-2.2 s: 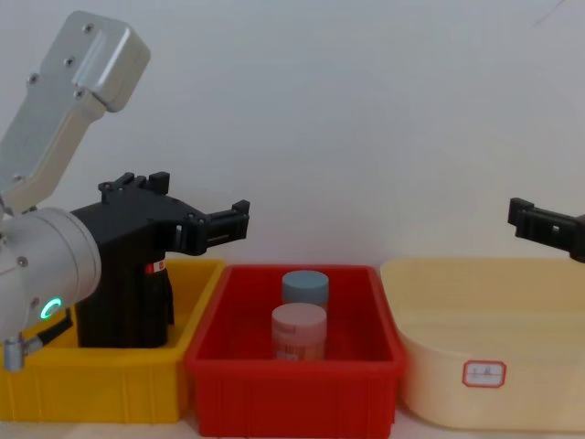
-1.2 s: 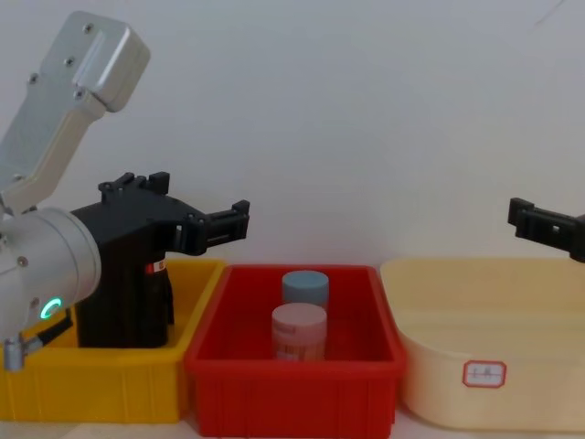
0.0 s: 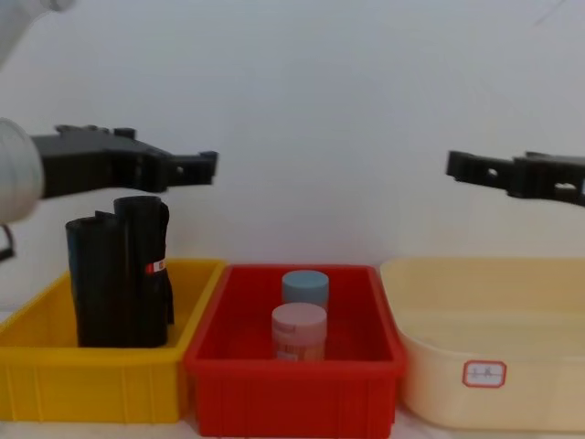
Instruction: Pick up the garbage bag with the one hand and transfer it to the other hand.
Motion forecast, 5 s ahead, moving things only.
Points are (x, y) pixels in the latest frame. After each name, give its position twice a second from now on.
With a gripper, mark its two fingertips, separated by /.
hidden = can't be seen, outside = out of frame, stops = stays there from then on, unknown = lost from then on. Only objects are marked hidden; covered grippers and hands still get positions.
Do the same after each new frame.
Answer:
left gripper: (211, 167)/(126, 140) (134, 190)/(63, 169) (57, 213)/(0, 198) (69, 230)/(13, 213) (80, 247)/(26, 229) (92, 264)/(38, 244) (110, 267)/(53, 248) (131, 268)/(66, 250) (132, 268)/(65, 249) (133, 267)/(63, 248) (134, 262)/(66, 244)
right gripper: (452, 165)/(532, 162) (408, 187)/(472, 183) (363, 209)/(411, 205) (338, 239)/(384, 234) (312, 269)/(356, 262) (287, 299)/(329, 291) (276, 322)/(317, 313) (265, 331)/(305, 320) (263, 338)/(302, 325) stops

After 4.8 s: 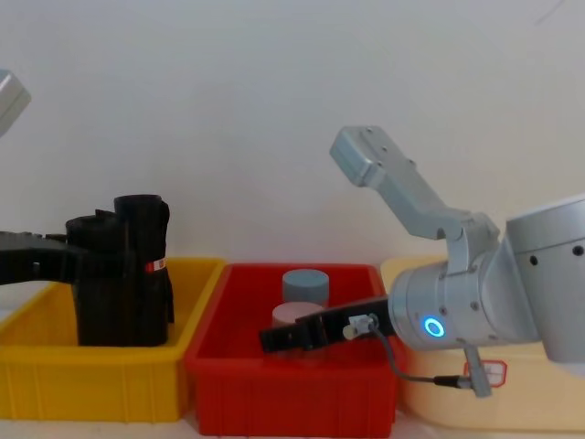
black garbage bag roll: (102, 282) (102, 282) (101, 281) (122, 237) (143, 193) (176, 134) (278, 95) (375, 130) (424, 178) (435, 213) (482, 226)
pink-lidded toothpick jar: (299, 346) (299, 346) (302, 345) (309, 294) (317, 244) (335, 178) (415, 121) (512, 132) (583, 179) hidden hidden
left gripper: (131, 265)/(61, 246) (140, 258)/(73, 241) (135, 254)/(109, 245) (154, 203)/(130, 193) (172, 151)/(151, 142) (203, 84)/(186, 77) (304, 40)/(289, 37) (401, 78)/(388, 76) (451, 128)/(442, 126) (457, 166)/(462, 163) (501, 176)/(510, 173)
right gripper: (262, 341)/(301, 328) (262, 338)/(299, 327) (271, 337)/(287, 327) (280, 282)/(295, 274) (289, 227)/(304, 221) (307, 159)/(322, 153) (386, 105)/(400, 98) (485, 118)/(499, 112) (569, 164)/(583, 156) outside outside

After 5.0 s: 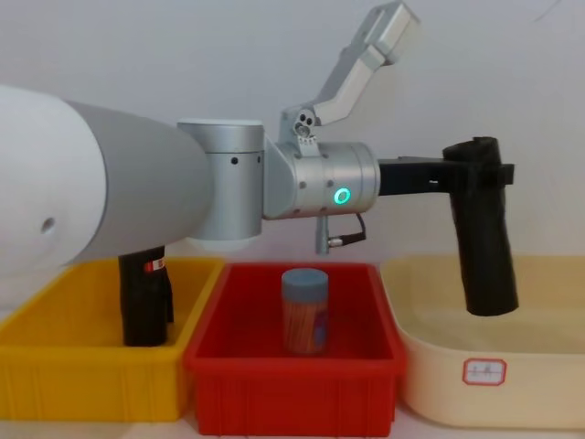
pink-lidded toothpick jar: hidden (583, 252) (567, 305) (558, 326) stops
right gripper: outside (583, 230)/(583, 223) (573, 237)/(583, 228) (558, 235)/(583, 228) (528, 235)/(581, 228) (511, 241)/(573, 234) (499, 237)/(559, 230) (491, 236)/(536, 229) (468, 234)/(508, 228) (445, 234)/(481, 228) (439, 235)/(460, 230)

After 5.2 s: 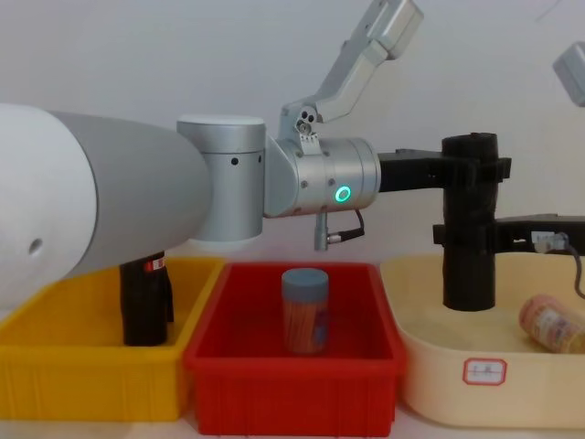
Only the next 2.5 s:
black garbage bag roll: (470, 221) (471, 221) (472, 220) (500, 246) (535, 279) (504, 299)
pink-lidded toothpick jar: (557, 326) (557, 326) (557, 326) (563, 325) (570, 325) (561, 325)
left gripper: (497, 171)/(507, 167) (489, 173)/(514, 169) (480, 174)/(520, 170) (475, 175)/(521, 170) stops
right gripper: (437, 235)/(452, 230) (438, 234)/(453, 230) (439, 233)/(454, 229) (478, 221)/(506, 217) (526, 205)/(570, 202) (537, 201)/(583, 199)

